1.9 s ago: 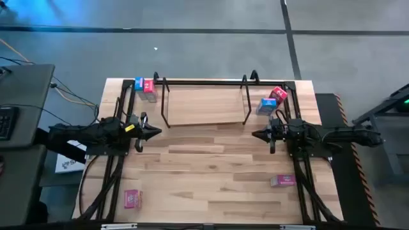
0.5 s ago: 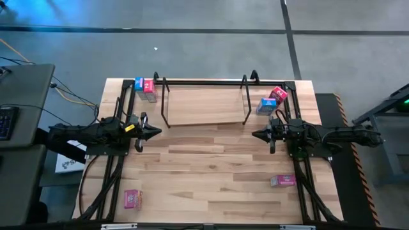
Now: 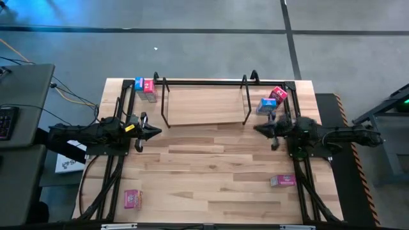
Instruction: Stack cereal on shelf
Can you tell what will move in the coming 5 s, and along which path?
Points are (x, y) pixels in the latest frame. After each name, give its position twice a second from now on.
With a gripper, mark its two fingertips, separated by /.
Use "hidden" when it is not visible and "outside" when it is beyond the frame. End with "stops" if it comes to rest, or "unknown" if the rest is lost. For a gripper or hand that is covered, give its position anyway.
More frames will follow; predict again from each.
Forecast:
blue cereal box: (266, 107) (266, 107) (266, 107) (266, 107) (266, 107) (266, 107) (269, 107) (272, 99) (263, 87) (251, 90) (239, 93)
robot's right gripper: (255, 125)/(255, 125) (283, 85)/(283, 85) (267, 99)/(273, 93) (268, 107)/(271, 95) (267, 108)/(267, 96) (266, 108)/(265, 97) (268, 106)/(268, 102) (277, 105)/(277, 101) (267, 65)/(269, 60) (236, 84)/(236, 80) (235, 93)/(235, 89)

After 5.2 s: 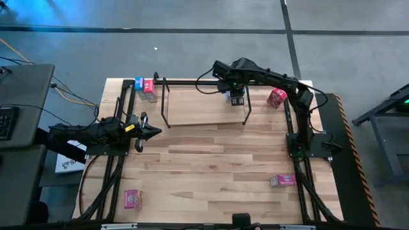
robot's left gripper: (162, 131)/(162, 131) (162, 131)/(162, 131) (162, 131)/(162, 131) (162, 131)/(162, 131) (162, 131)/(162, 131) (162, 131)/(162, 131) (153, 118)/(153, 118) (138, 88)/(141, 90) (132, 82)/(142, 84) (132, 82)/(142, 80) (141, 86)/(151, 85)
robot's right gripper: (235, 94)/(235, 90) (234, 93)/(234, 89) (236, 96)/(235, 85) (238, 90)/(240, 78) (256, 96)/(261, 86) (254, 100)/(255, 90) (253, 91)/(256, 83) (251, 90)/(254, 83) (249, 93)/(252, 85) stops

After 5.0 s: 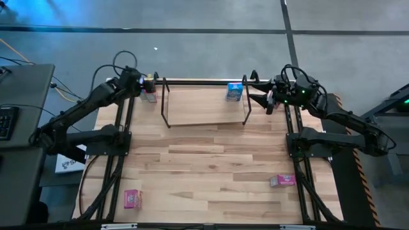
blue cereal box: (141, 88) (141, 88) (141, 88) (141, 88) (141, 88) (141, 88) (141, 88) (142, 88) (144, 89) (144, 89) (147, 80)
red cereal box: (150, 91) (150, 91) (150, 91) (150, 91) (150, 91) (151, 92) (151, 93) (153, 96) (161, 113) stops
robot's left gripper: (141, 86)/(151, 85) (133, 83)/(145, 82) (132, 82)/(142, 77) (137, 83)/(146, 76) (136, 85)/(146, 81) (136, 85)/(146, 81) (133, 82)/(144, 79) (134, 84)/(144, 81) (138, 87)/(147, 84) (139, 86)/(145, 83) (138, 79)/(143, 78)

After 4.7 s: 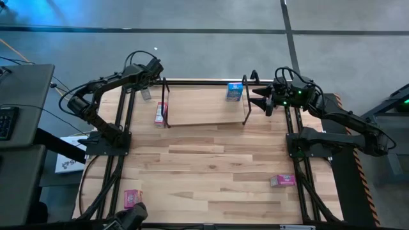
blue cereal box: (144, 89) (148, 74) (172, 58) (195, 66) (216, 92) (229, 108) (226, 108) stops
robot's left gripper: (139, 85)/(144, 83) (137, 72)/(142, 70) (147, 39)/(151, 38) (208, 88)/(210, 92) (222, 104)/(223, 109) (226, 105)/(227, 110) (226, 104)/(227, 110) (228, 101)/(230, 110) (217, 87)/(221, 96) (210, 110)/(210, 110) (215, 114)/(215, 114)

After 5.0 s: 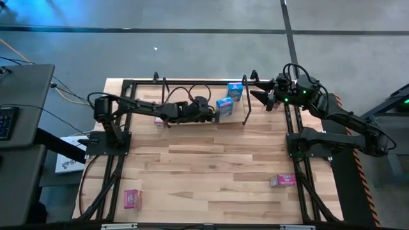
blue cereal box: (224, 107) (227, 107) (230, 106) (233, 104) (234, 104) (234, 104) (234, 104) (234, 104) (235, 102) stops
robot's left gripper: (215, 114)/(215, 114) (218, 113)/(218, 113) (225, 113)/(225, 113) (222, 105)/(222, 105) (212, 92)/(212, 92) (211, 102)/(211, 102) (222, 116)/(222, 116) (235, 115)/(235, 115) (233, 111)/(233, 111) (230, 104)/(230, 104) (225, 101)/(225, 101)
robot's right gripper: (250, 91)/(254, 84) (250, 91)/(254, 84) (250, 91)/(254, 84) (251, 89)/(254, 83) (257, 100)/(259, 98) (254, 101)/(254, 101) (247, 97)/(247, 97) (243, 97)/(243, 97) stops

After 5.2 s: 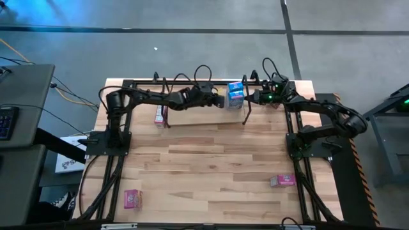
red cereal box: (277, 97) (277, 97) (277, 97) (277, 97) (277, 97) (277, 97) (277, 97) (277, 97) (276, 98) (267, 96) (244, 88)
robot's left gripper: (224, 98)/(224, 98) (208, 89)/(208, 89) (181, 88)/(181, 88) (167, 81)/(167, 81) (169, 85)/(169, 85) stops
robot's right gripper: (243, 98)/(243, 98) (252, 91)/(252, 91) (256, 85)/(256, 85) (262, 76)/(262, 76) (269, 88)/(278, 84) (268, 92)/(279, 87) (268, 93)/(279, 88) (269, 98)/(279, 92) (273, 98)/(280, 93) (275, 96)/(279, 94) (267, 55)/(271, 53)

